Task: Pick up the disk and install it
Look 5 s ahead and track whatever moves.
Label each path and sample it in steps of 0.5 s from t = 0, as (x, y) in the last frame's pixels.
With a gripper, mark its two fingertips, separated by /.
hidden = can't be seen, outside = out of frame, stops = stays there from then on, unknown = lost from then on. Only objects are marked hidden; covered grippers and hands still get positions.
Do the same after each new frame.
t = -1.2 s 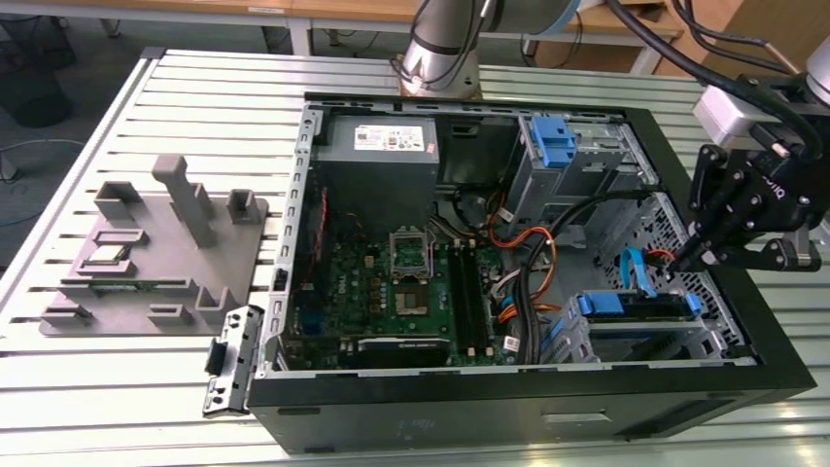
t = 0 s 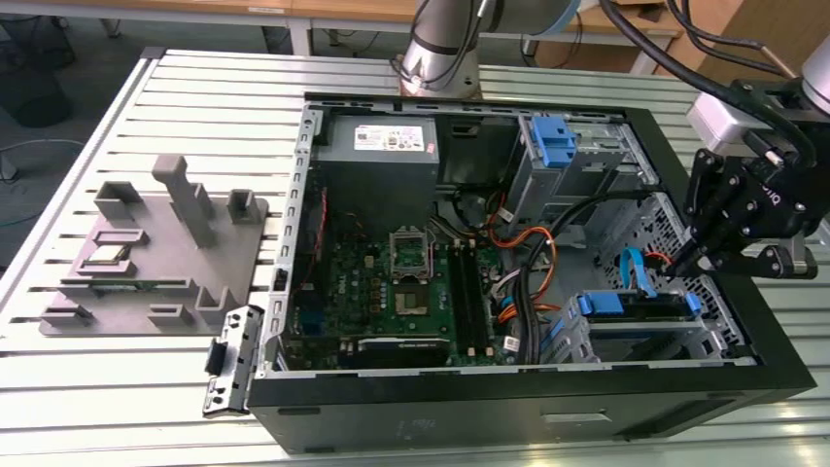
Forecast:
gripper: (687, 265)/(691, 271) (684, 269)/(688, 275) (685, 275)/(688, 281) (682, 278)/(684, 285) (676, 281)/(679, 287) (676, 282)/(679, 288) (677, 283)/(680, 290) (677, 285)/(680, 291) (674, 287)/(677, 294) stops

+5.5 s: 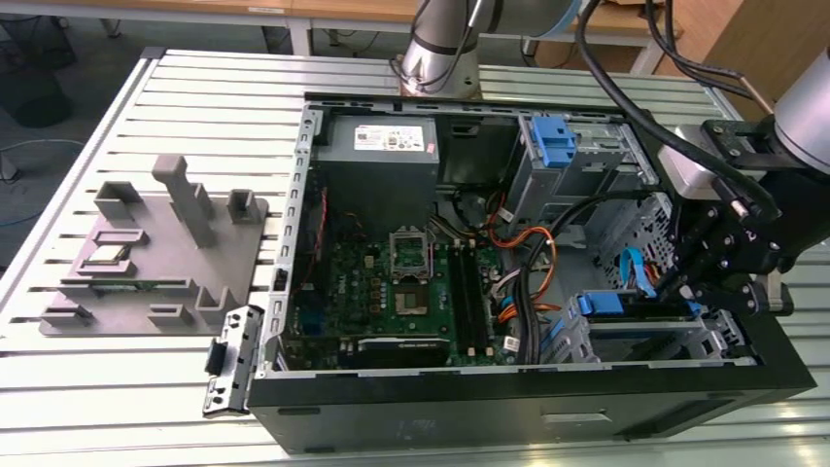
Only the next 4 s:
gripper: (671, 291)/(674, 297) (670, 291)/(673, 298) (670, 291)/(673, 298) (669, 288)/(675, 301) (675, 281)/(681, 295) (685, 272)/(691, 285) stops

